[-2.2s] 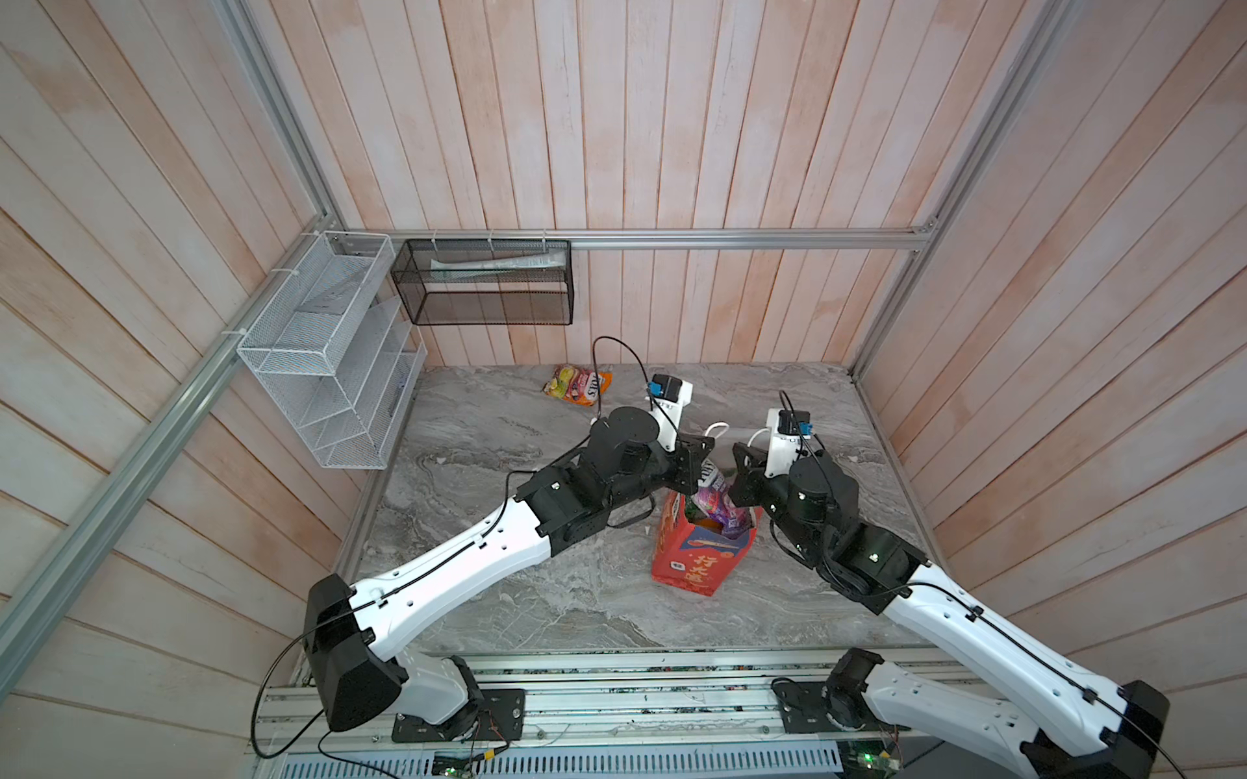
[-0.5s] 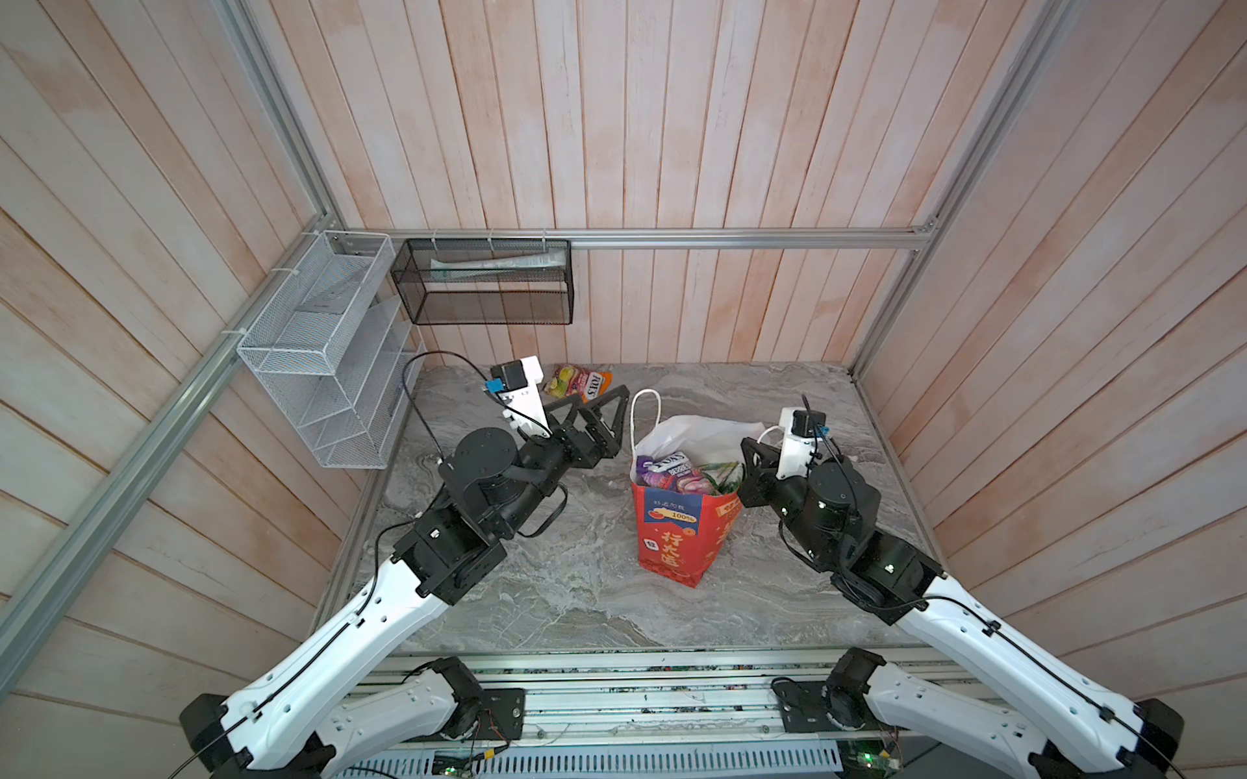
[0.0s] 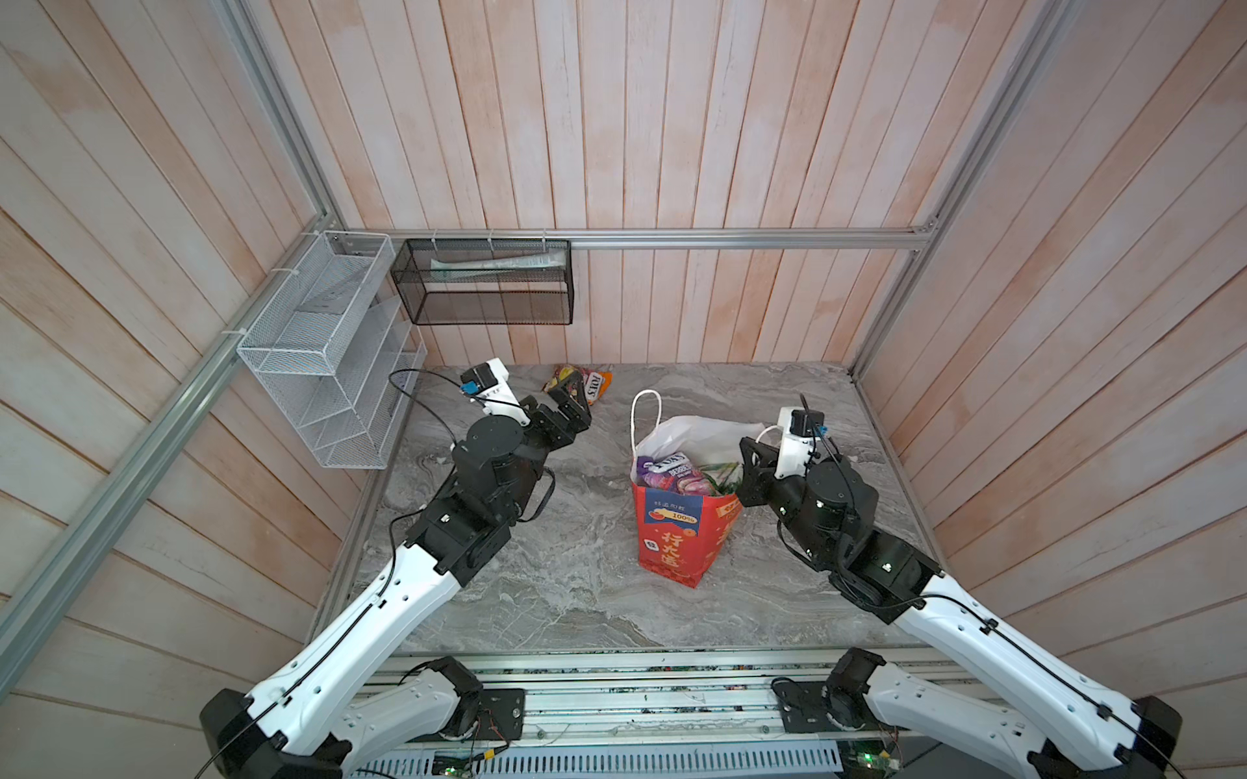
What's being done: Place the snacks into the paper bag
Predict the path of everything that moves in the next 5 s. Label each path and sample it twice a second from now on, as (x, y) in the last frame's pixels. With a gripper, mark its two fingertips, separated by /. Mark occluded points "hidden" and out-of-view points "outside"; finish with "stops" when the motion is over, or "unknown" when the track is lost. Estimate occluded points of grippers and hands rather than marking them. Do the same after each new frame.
orange Fox's candy packet: (577, 386) (577, 386) (577, 386) (577, 386) (577, 386) (577, 385) (578, 383) (566, 374) (554, 364) (602, 374) (673, 411)
robot's left gripper: (535, 397)/(579, 375) (532, 416)/(571, 392) (558, 421)/(591, 399) (571, 405)/(596, 384) (582, 407)/(596, 391) (571, 405)/(580, 393) (576, 400)/(580, 394) (574, 402)/(576, 399) (555, 374)/(558, 370) (566, 374)/(569, 372) (672, 436)/(678, 436)

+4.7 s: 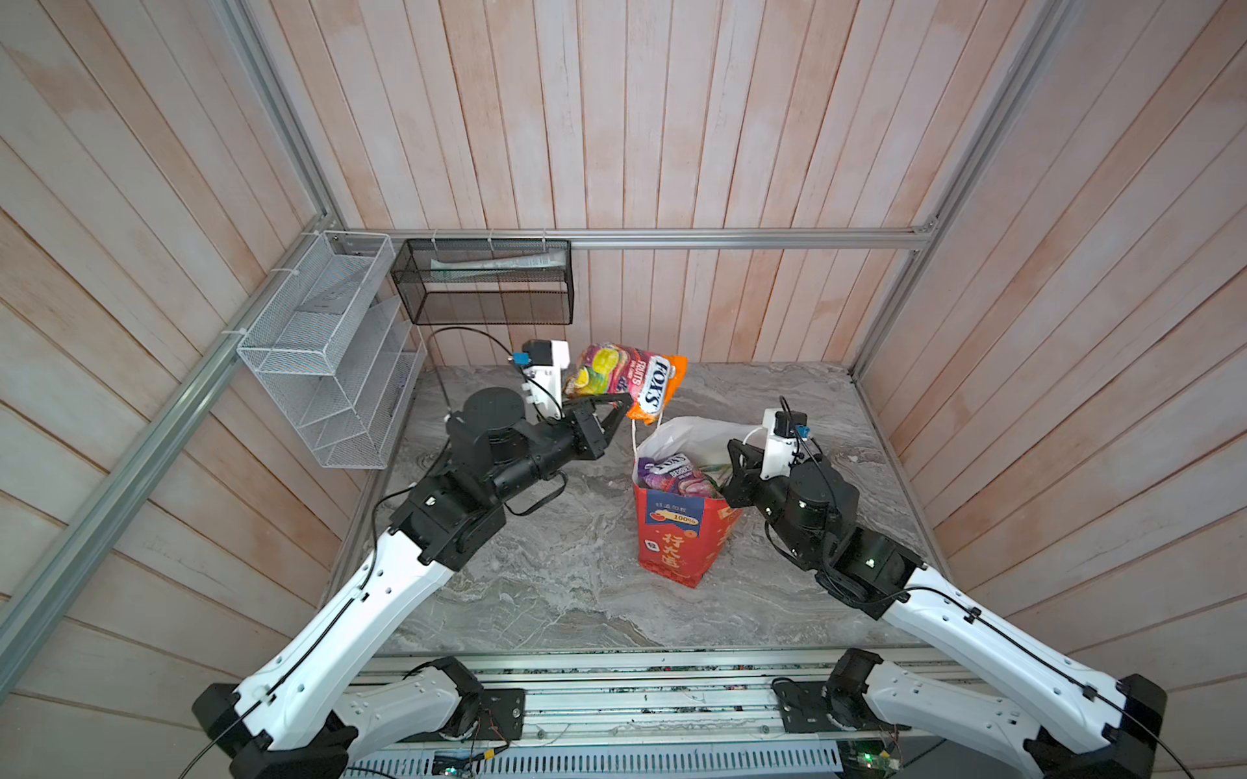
red paper bag: (692, 497) (692, 497) (692, 497) (692, 497) (692, 497) (692, 497) (691, 497) (689, 499) (686, 500) (668, 501) (661, 499)
orange Fox's candy packet: (627, 380) (703, 432) (709, 446) (713, 456) (707, 465) (706, 465) (705, 466) (704, 469) (704, 471) (676, 466) (673, 467)
purple snack packet: (668, 477) (668, 477) hidden hidden hidden (668, 477) (667, 478) (665, 479) (663, 481) (642, 480) (636, 479)
robot's left gripper: (623, 399)/(628, 398) (693, 446)/(699, 447) (700, 454)/(706, 456) (708, 463)/(714, 465) (707, 456)/(720, 461) (650, 438)/(692, 449) (611, 410)/(655, 411) (624, 410)/(633, 409) (648, 425)/(649, 425) (636, 423)/(637, 423) (623, 420)/(624, 420)
robot's right gripper: (730, 443)/(731, 443) (735, 441)/(736, 441) (737, 443)/(738, 442) (737, 443)/(738, 442) (737, 443)/(738, 443) (738, 443)/(739, 443) (737, 443)/(738, 443) (736, 443)/(737, 443) (728, 446)/(729, 446) (701, 409)/(702, 409) (708, 435)/(709, 435)

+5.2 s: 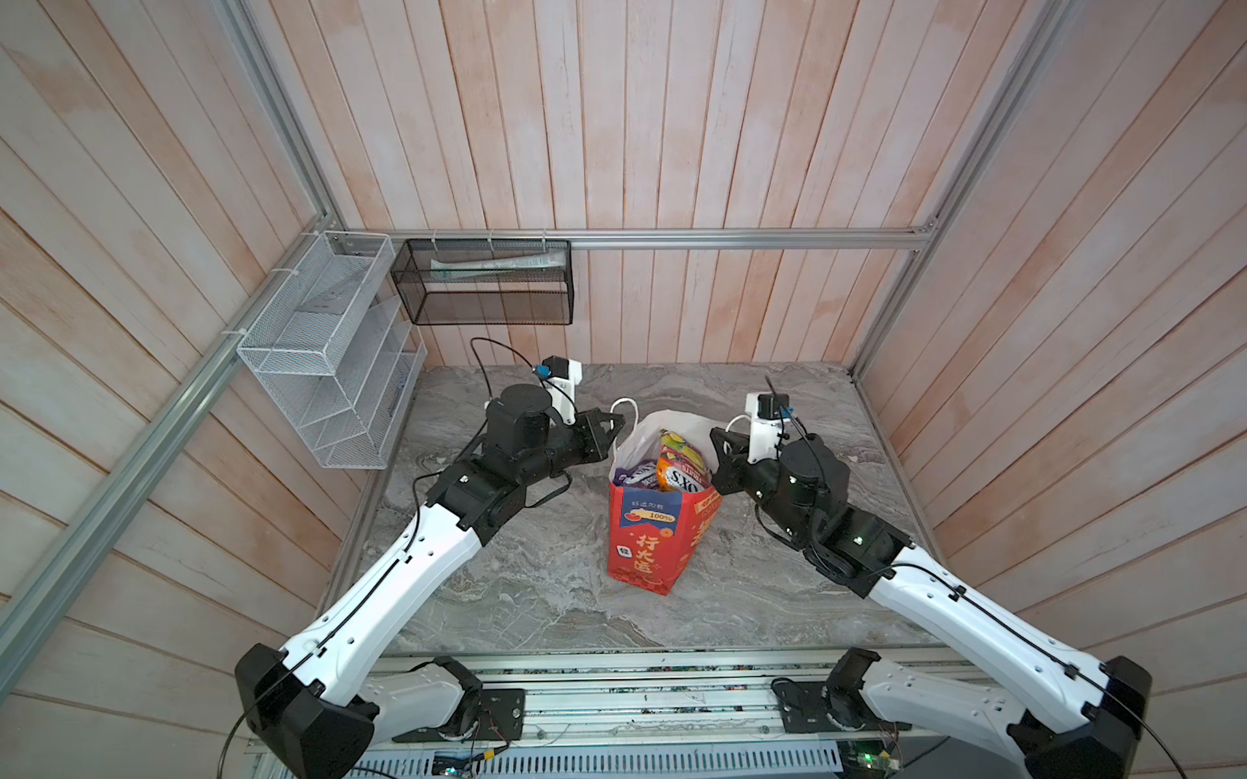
orange Fox's candy packet: (680, 469) (678, 478) (670, 486) stops
purple snack packet: (639, 479) (640, 491) (632, 502) stops
robot's left gripper: (623, 420)/(623, 419) (624, 427)/(625, 427) (615, 429)/(616, 429) (594, 410)/(620, 408) (568, 403)/(597, 403) (493, 411)/(529, 396) (453, 438)/(490, 401) (458, 456)/(505, 430) (427, 488)/(475, 468) (435, 480)/(483, 465) (440, 477)/(488, 465)
robot's right gripper: (712, 431)/(713, 431) (728, 435)/(729, 435) (713, 439)/(714, 439) (705, 435)/(735, 428) (736, 426)/(782, 424) (776, 429)/(824, 435) (795, 426)/(844, 442) (788, 439)/(837, 455) (810, 443)/(859, 459) (828, 451)/(876, 469) (823, 471)/(869, 487)

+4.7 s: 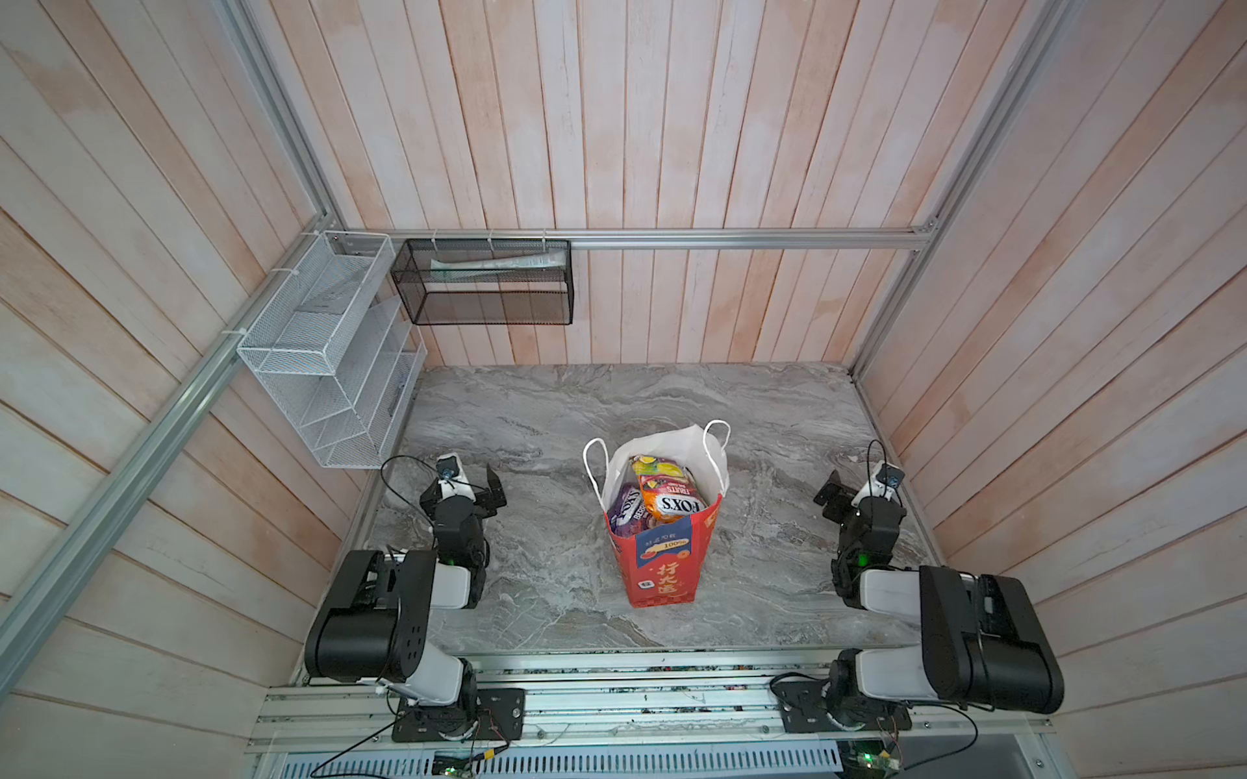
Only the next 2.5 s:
robot's right gripper: (835, 473)/(882, 493) (797, 474)/(843, 481) stops

